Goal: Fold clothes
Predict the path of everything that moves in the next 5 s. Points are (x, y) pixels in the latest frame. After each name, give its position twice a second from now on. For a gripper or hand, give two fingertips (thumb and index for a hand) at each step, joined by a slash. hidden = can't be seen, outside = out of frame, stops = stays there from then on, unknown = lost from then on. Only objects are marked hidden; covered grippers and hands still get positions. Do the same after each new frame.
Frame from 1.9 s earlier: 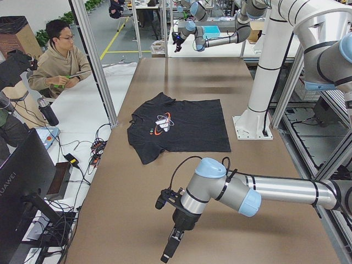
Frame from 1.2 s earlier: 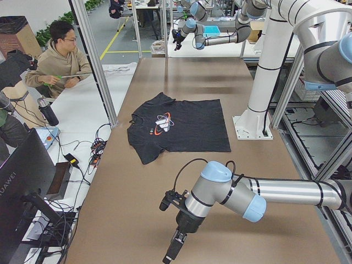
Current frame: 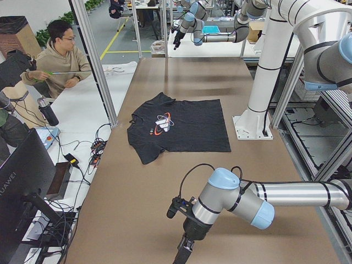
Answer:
green-handled reacher tool: (78, 73) (67, 72) (74, 73) (81, 74) (87, 78) (90, 82) stops
right gripper: (174, 50)/(176, 50) (171, 67)/(173, 68) (166, 75)/(168, 76) (161, 84)/(163, 85) (160, 91)/(162, 91) (162, 93)/(164, 94) (162, 93)/(163, 94) (161, 96)/(163, 97) (161, 99)/(162, 99) (161, 101)/(163, 102) (162, 102)/(163, 103)
hand on the left: (47, 73)/(50, 76) (34, 72)/(37, 75) (45, 74)/(47, 77) (55, 76)/(57, 80) (64, 83)/(66, 87) (72, 80)/(74, 84) (80, 64)/(82, 67) (80, 65)/(82, 68) (81, 66)/(83, 69) (81, 67)/(83, 69) outside
hand on the right: (67, 81)/(65, 86) (67, 81)/(65, 86) (67, 81)/(65, 86) (67, 81)/(64, 85) (67, 81)/(65, 86) outside outside outside outside outside (67, 71)/(63, 70)

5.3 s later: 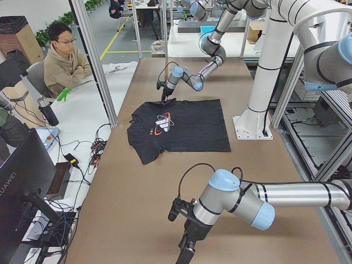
left gripper: (176, 263)/(181, 263) (168, 249)/(173, 250) (161, 234)/(165, 235) (156, 209)/(159, 210) (150, 184)/(154, 185) (146, 165)/(148, 166) (142, 163)/(145, 164) (142, 160)/(144, 161) (142, 157)/(144, 157) (145, 149)/(147, 150) (149, 140)/(151, 141)

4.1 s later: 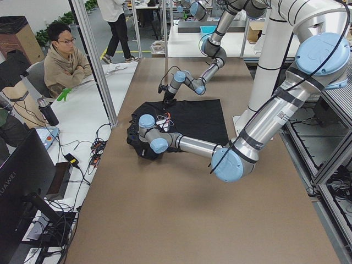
left gripper: (142, 156)/(144, 156) (146, 147)/(148, 147) (150, 137)/(152, 138) (154, 130)/(156, 131) (155, 128)/(158, 130) (159, 127)/(162, 129) (175, 128)/(179, 129) (191, 128)/(195, 130) (201, 128)/(206, 129) (205, 128)/(209, 129) (205, 128)/(209, 129)
right gripper: (163, 108)/(165, 108) (163, 108)/(165, 108) (163, 108)/(165, 108) (164, 108)/(166, 109) (165, 109)/(167, 109) (166, 108)/(168, 108) (182, 104)/(184, 104) (197, 100)/(199, 101) (207, 99)/(209, 100) (212, 100)/(215, 100) (216, 100)/(218, 101)

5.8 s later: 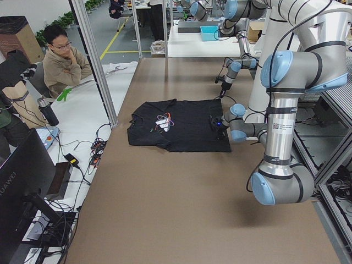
black printed T-shirt: (179, 125) (179, 125) (179, 125) (179, 125) (179, 125) (179, 125) (179, 125) (177, 124) (168, 125) (163, 123) (158, 122)
left gripper: (217, 138)/(221, 139) (226, 145)/(230, 147) (234, 152)/(238, 153) (233, 152)/(236, 153) (231, 151)/(235, 152) (231, 147)/(233, 148) (228, 142)/(231, 143) (218, 134)/(220, 135) (186, 125)/(189, 126) (175, 125)/(178, 126) (164, 124)/(166, 125)
right gripper: (219, 98)/(221, 99) (219, 98)/(221, 99) (219, 98)/(221, 98) (219, 98)/(221, 98) (219, 98)/(221, 98) (220, 97)/(221, 98) (220, 96)/(221, 96) (214, 92)/(216, 92) (188, 87)/(189, 87) (173, 83)/(174, 83) (157, 79)/(159, 79)
hand on the right: (70, 53)/(63, 54) (72, 52)/(66, 54) (74, 51)/(68, 53) stops

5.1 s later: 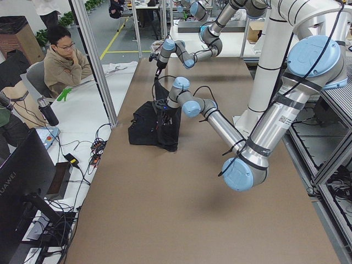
black printed T-shirt: (157, 122) (156, 124) (156, 124) (156, 124) (156, 125) (156, 125) (156, 125) (156, 125) (158, 124) (163, 123) (171, 121)
left gripper: (162, 124)/(164, 125) (143, 134)/(145, 135) (138, 139)/(140, 140) (137, 142)/(139, 143) (135, 146)/(138, 147) (137, 146)/(140, 147) (141, 144)/(144, 145) (143, 143)/(146, 144) (143, 143)/(147, 144) (149, 142)/(152, 143) (160, 140)/(163, 141)
right gripper: (155, 78)/(157, 79) (150, 89)/(152, 89) (152, 91)/(153, 92) (154, 92)/(156, 92) (156, 92)/(158, 93) (164, 95)/(166, 95) (173, 98)/(175, 99) (179, 98)/(181, 99) (183, 96)/(185, 97) (189, 95)/(191, 96) (197, 95)/(199, 95)

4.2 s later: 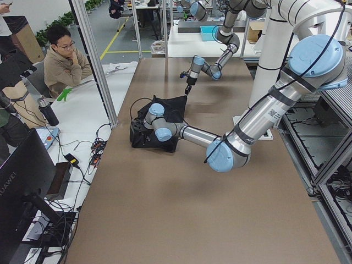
black printed T-shirt: (158, 124) (167, 122) (175, 120) (184, 118) (184, 118) (184, 118) (184, 118) (184, 118) (183, 119) (182, 119) (179, 120)
left gripper: (144, 142)/(147, 144) (154, 141)/(158, 142) (165, 139)/(168, 141) (176, 138)/(179, 139) (184, 142)/(188, 143) (179, 144)/(182, 145) (174, 145)/(177, 147) (179, 144)/(182, 145) (176, 144)/(179, 145) (170, 144)/(173, 145) (159, 140)/(161, 141)
right gripper: (185, 95)/(186, 96) (193, 95)/(195, 96) (201, 95)/(203, 95) (209, 95)/(211, 95) (208, 96)/(211, 96) stops

